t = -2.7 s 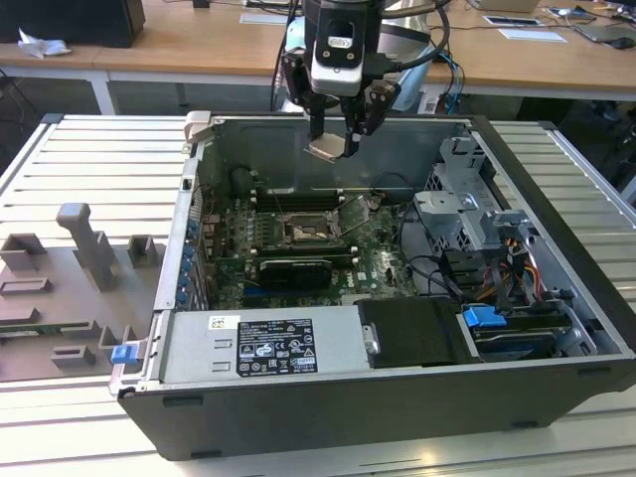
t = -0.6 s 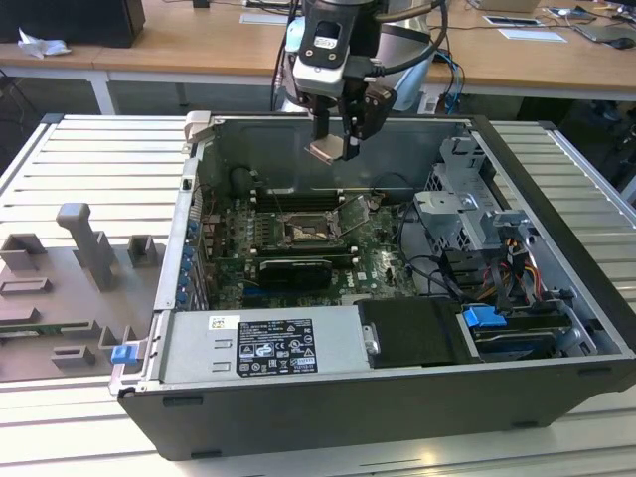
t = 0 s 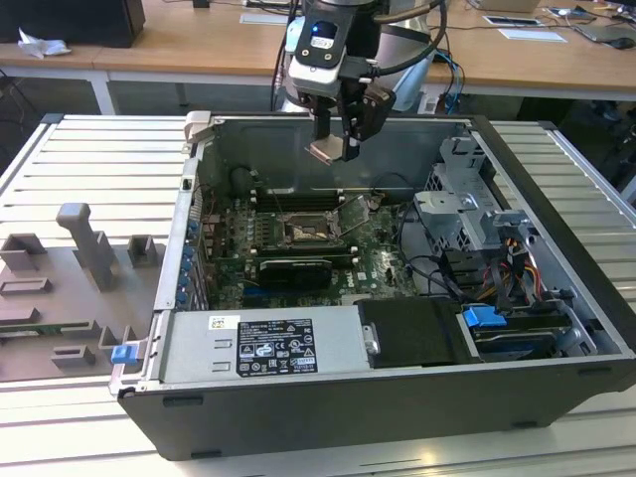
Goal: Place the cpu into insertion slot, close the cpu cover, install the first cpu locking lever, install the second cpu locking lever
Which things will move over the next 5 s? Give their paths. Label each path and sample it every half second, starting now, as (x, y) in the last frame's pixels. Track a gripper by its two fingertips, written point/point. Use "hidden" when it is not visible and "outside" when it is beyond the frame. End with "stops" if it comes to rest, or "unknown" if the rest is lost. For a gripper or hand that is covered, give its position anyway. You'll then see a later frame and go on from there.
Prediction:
gripper: (348, 161)/(324, 144) (347, 162)/(325, 145) (347, 163)/(326, 145) (347, 164)/(326, 145) (347, 165)/(327, 146) (346, 166)/(328, 146) (346, 167)/(329, 147) (346, 167)/(330, 147) (345, 169)/(331, 149) (344, 172)/(332, 151) (343, 175)/(334, 153)

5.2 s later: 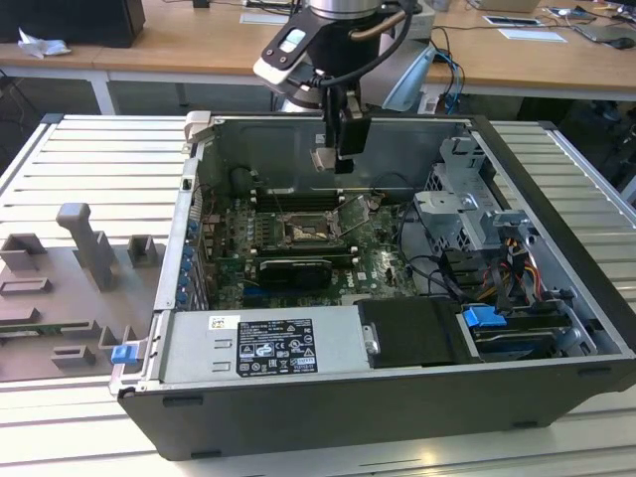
silver CPU chip: (331, 159) (331, 160) (332, 161) (332, 162) (332, 163) (333, 164) (333, 165) (333, 167) (333, 171) (332, 173) (331, 176)
gripper: (343, 175)/(334, 153) (342, 176)/(335, 155) (341, 178)/(336, 156) (340, 179)/(337, 157) (340, 180)/(338, 158) (339, 181)/(338, 159) (338, 182)/(339, 161) (337, 184)/(340, 163) (336, 187)/(340, 165) (334, 189)/(338, 167) (336, 190)/(335, 169)

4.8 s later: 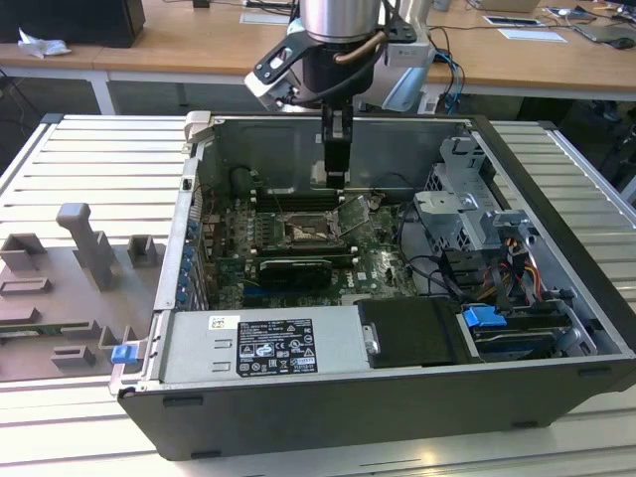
silver CPU chip: (331, 175) (330, 177) (330, 179) (330, 181) (329, 182) (328, 186) (326, 190) (325, 194) (323, 199) (322, 204) (320, 209)
gripper: (336, 190)/(335, 168) (336, 191)/(335, 169) (336, 193)/(334, 171) (335, 196)/(334, 174) (334, 199)/(333, 177) (335, 202)/(331, 180) (334, 207)/(328, 186) (331, 211)/(327, 190) (330, 216)/(325, 194) (328, 221)/(323, 199) (327, 225)/(323, 203)

